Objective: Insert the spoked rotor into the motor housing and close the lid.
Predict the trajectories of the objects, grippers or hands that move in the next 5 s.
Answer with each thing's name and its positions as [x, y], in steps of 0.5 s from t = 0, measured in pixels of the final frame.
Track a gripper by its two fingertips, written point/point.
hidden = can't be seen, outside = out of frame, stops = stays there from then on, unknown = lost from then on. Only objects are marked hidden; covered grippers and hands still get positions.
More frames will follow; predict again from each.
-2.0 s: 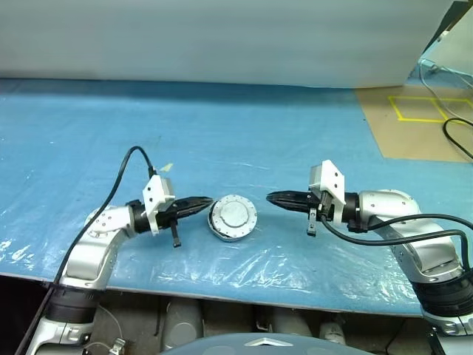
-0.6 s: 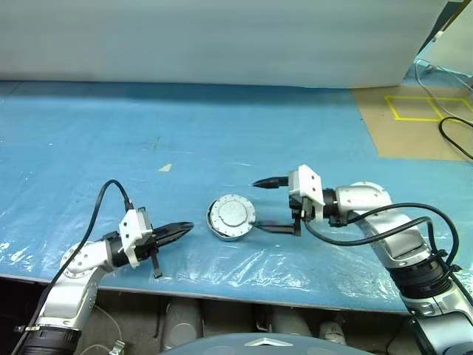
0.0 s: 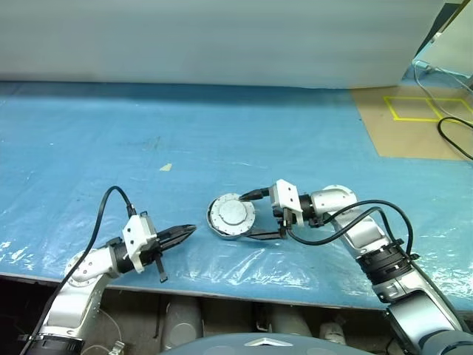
round silver lid: [233, 214] [228, 212] [231, 211] [231, 211] [231, 211] [228, 209] [225, 207] [223, 209] stops
round silver motor housing: [230, 219] [227, 217] [228, 216] [228, 216] [228, 216] [226, 215] [225, 212] stops
left gripper: [195, 226]/[197, 228] [194, 229]/[196, 231] [193, 237]/[194, 240] [195, 234]/[197, 237] [194, 236]/[195, 238] [195, 236]/[197, 238] [197, 238]/[198, 240] [197, 235]/[198, 237] [197, 229]/[200, 231] [196, 223]/[198, 226] [190, 217]/[192, 219]
right gripper: [239, 198]/[241, 234] [234, 195]/[236, 231] [235, 197]/[239, 233] [228, 192]/[230, 227] [228, 195]/[228, 223] [226, 194]/[226, 220] [223, 191]/[222, 217] [221, 193]/[220, 220] stops

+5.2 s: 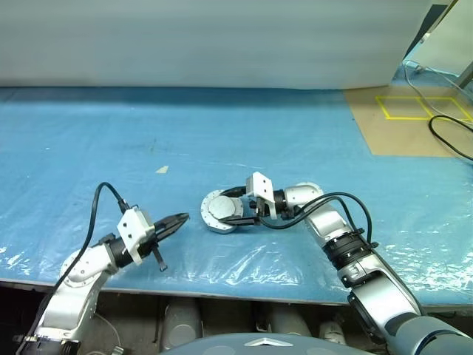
left gripper: [188, 214]/[189, 216] [201, 203]/[202, 206] [201, 195]/[211, 213] [206, 205]/[208, 207] [207, 206]/[208, 209] stops
right gripper: [220, 194]/[219, 220] [220, 194]/[219, 220] [220, 195]/[219, 221] [220, 195]/[219, 222] [220, 196]/[220, 223] [223, 196]/[222, 222] [236, 191]/[233, 223] [235, 199]/[234, 221] [234, 207]/[235, 219] [232, 212]/[236, 217] [235, 210]/[239, 215]

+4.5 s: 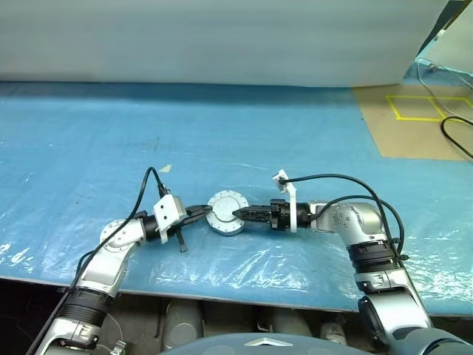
round silver lid: [228, 211] [226, 211] [225, 212] [224, 212] [224, 210] [228, 193] [223, 179] [221, 178] stops
round silver motor housing: [228, 215] [227, 216] [226, 216] [225, 215] [225, 212] [228, 195] [224, 181] [222, 180] stops
left gripper: [211, 206]/[213, 209] [211, 206]/[212, 209] [210, 206]/[211, 209] [204, 198]/[205, 200] [195, 192]/[196, 194] [184, 188]/[184, 191] [188, 177]/[185, 185] [194, 176]/[190, 188] [210, 174]/[205, 188] [223, 172]/[218, 185] [229, 172]/[223, 183]
right gripper: [232, 212]/[236, 217] [235, 210]/[239, 215] [238, 208]/[241, 214] [237, 207]/[240, 212] [238, 202]/[241, 207] [241, 181]/[243, 188] [238, 166]/[240, 175] [236, 165]/[238, 175] stops

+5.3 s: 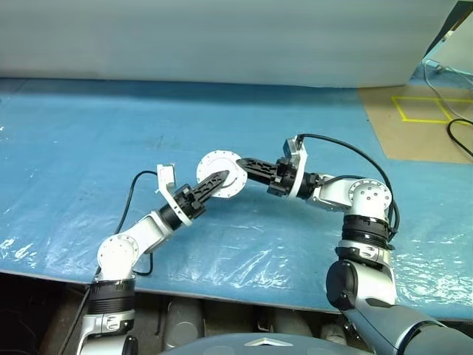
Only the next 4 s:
round silver lid: [222, 174] [220, 171] [191, 161] [146, 148] [140, 166] [129, 168] stops
round silver motor housing: [222, 177] [221, 174] [192, 164] [146, 151] [141, 169] [130, 171] stops
left gripper: [229, 171]/[224, 180] [227, 167]/[222, 177] [198, 157]/[195, 167] [152, 143]/[153, 152] [148, 162]/[149, 169] [132, 163]/[132, 173] [152, 166]/[156, 180] [184, 168]/[194, 184] [211, 171]/[225, 189]
right gripper: [236, 160]/[238, 172] [236, 158]/[239, 171] [237, 158]/[239, 171] [237, 160]/[239, 172] [237, 166]/[239, 176] [242, 168]/[245, 177] [252, 169]/[250, 179] [263, 171]/[256, 181] [270, 175]/[259, 186]

